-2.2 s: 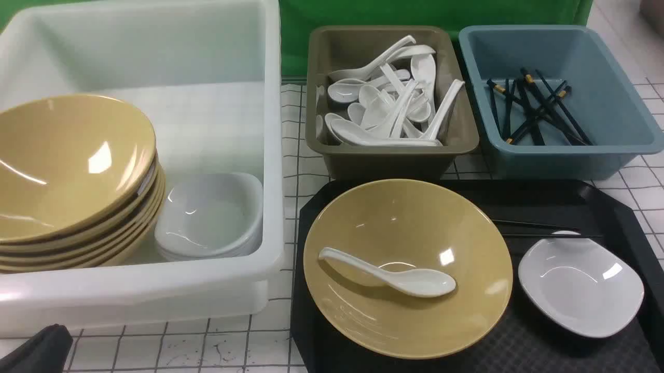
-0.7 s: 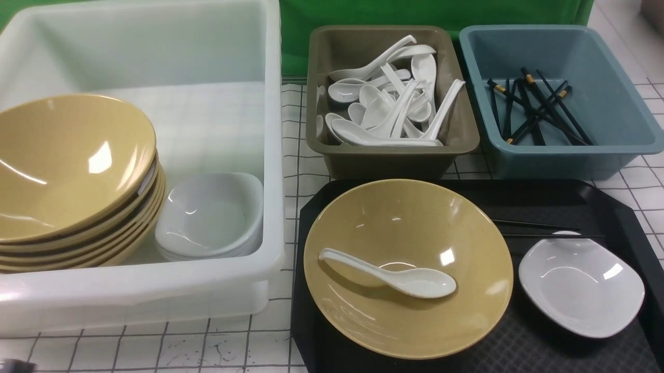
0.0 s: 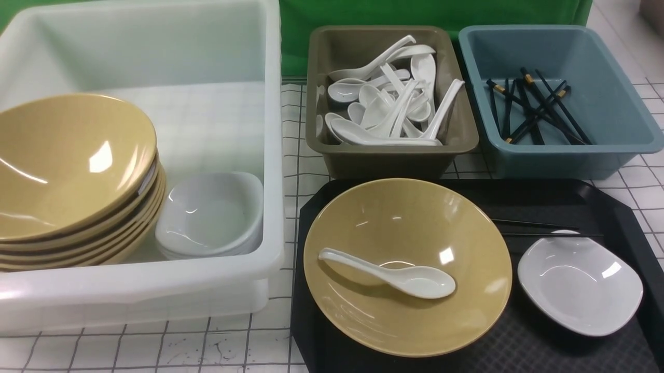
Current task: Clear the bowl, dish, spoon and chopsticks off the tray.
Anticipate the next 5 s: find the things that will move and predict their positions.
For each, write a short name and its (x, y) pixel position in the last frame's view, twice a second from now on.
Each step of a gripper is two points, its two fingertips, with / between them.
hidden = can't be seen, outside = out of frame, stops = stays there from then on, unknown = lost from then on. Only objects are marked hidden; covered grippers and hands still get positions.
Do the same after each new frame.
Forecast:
white soup spoon: (399, 278) (399, 278) (399, 278) (385, 267) (421, 207) (447, 73) (410, 115) (399, 133) stops
large tan bowl: (408, 268) (408, 268) (408, 268) (394, 261) (390, 259) (390, 259) (390, 259) (398, 243) (408, 223) (253, 124) (66, 103)
robot's left gripper: outside (192, 170)/(192, 170) (341, 207)/(351, 224) (358, 253)/(360, 276) (393, 219)/(394, 222) (429, 112)/(431, 116) (371, 83)/(396, 104) (329, 174)/(360, 195) (373, 218)/(379, 223) outside outside
robot's right gripper: outside outside (619, 349)/(622, 347) (610, 341)/(612, 339) (610, 337)/(613, 335) (609, 334)/(611, 332) (607, 332)/(610, 330) (604, 332)/(607, 330) (601, 332)/(605, 330) (597, 335)/(601, 332) (595, 335)/(600, 331)

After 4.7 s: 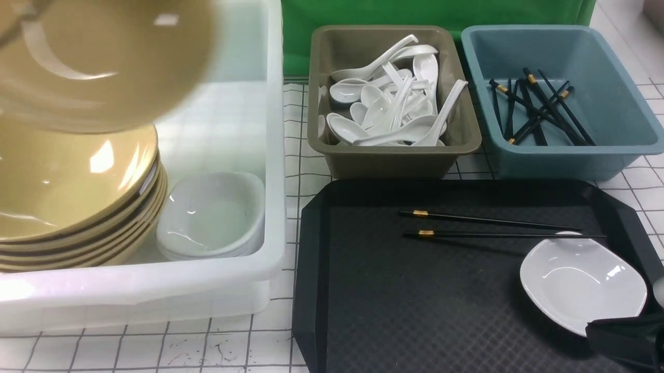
large tan bowl: (91, 36) (50, 147) (47, 159) stops
black chopstick: (489, 221) (489, 221) (489, 221) (489, 221) (489, 221) (489, 221) (489, 221) (489, 221) (463, 251) (433, 210) (446, 110)
black chopstick: (501, 235) (501, 235) (501, 235) (501, 235) (501, 235) (501, 235) (494, 226) (494, 226) (470, 257) (441, 220) (453, 117)
small white dish: (581, 284) (581, 284) (581, 284) (581, 284) (581, 284) (581, 284) (581, 284) (581, 284) (574, 314) (566, 331) (566, 331)
robot's left gripper: outside outside outside (32, 140)/(34, 141) (42, 273)/(42, 273) (52, 273)/(52, 273) (46, 254)/(46, 254) stops
robot's right gripper: (595, 336)/(600, 332) (595, 334)/(600, 330) (636, 306)/(644, 303) (602, 258)/(638, 244) (482, 223)/(510, 199) (469, 249)/(485, 224) (454, 217)/(456, 216) (456, 238)/(466, 218) (436, 249)/(439, 241) (399, 206)/(402, 197) (435, 101)/(440, 90)

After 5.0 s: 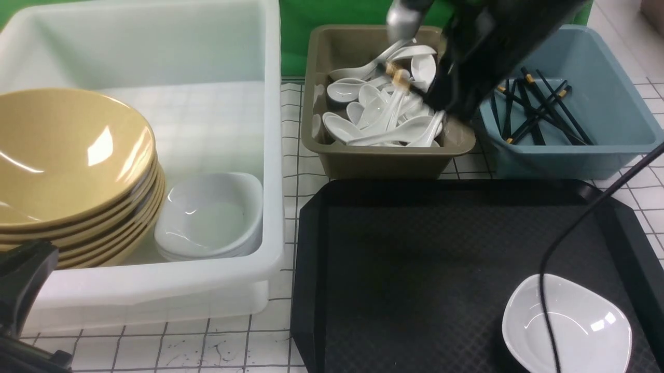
black chopstick: (446, 110) (508, 113) (543, 114) (538, 113) stops
black chopstick: (453, 117) (514, 118) (553, 117) (562, 113) (571, 108) (571, 108) (571, 108) (571, 108) (571, 108) hidden (571, 108)
small white dish: (566, 331) (566, 331) (567, 332) (568, 337) (569, 342) (566, 353) (509, 337) (436, 200) (253, 165) (218, 163) (211, 211)
robot's left gripper: (46, 254)/(46, 254) (48, 258)/(48, 258) (60, 270)/(60, 270) (31, 253)/(31, 253) (18, 254)/(18, 254) stops
robot's right gripper: (435, 101)/(440, 90) (504, 33)/(514, 28) (512, 72)/(533, 63) (568, 245)/(588, 237) (560, 296)/(578, 286) (554, 316)/(574, 307) (540, 317)/(544, 314) (472, 171)/(476, 170) (280, 112)/(286, 110) (265, 149)/(276, 150) (282, 122)/(293, 119)

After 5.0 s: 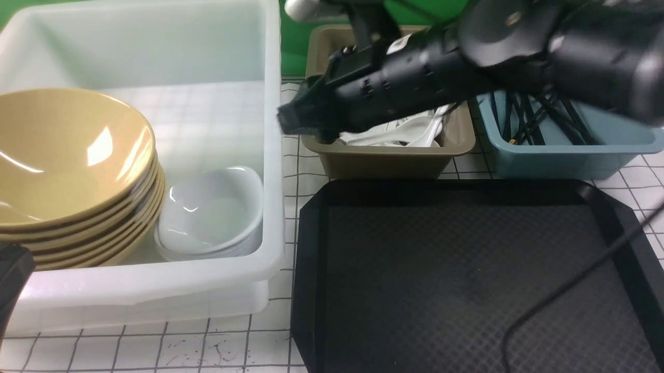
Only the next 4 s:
robot's left gripper: (20, 258)/(20, 258) (21, 258)/(21, 258) (22, 260)/(22, 260) (28, 264)/(28, 265) (31, 269)/(31, 269) (32, 269)/(32, 269) (15, 289)/(16, 289) (44, 340)/(44, 340) (45, 341)/(45, 341)
robot's right gripper: (282, 122)/(293, 119) (552, 152)/(554, 148) (549, 314)/(552, 310) (638, 330)/(642, 327) outside stops

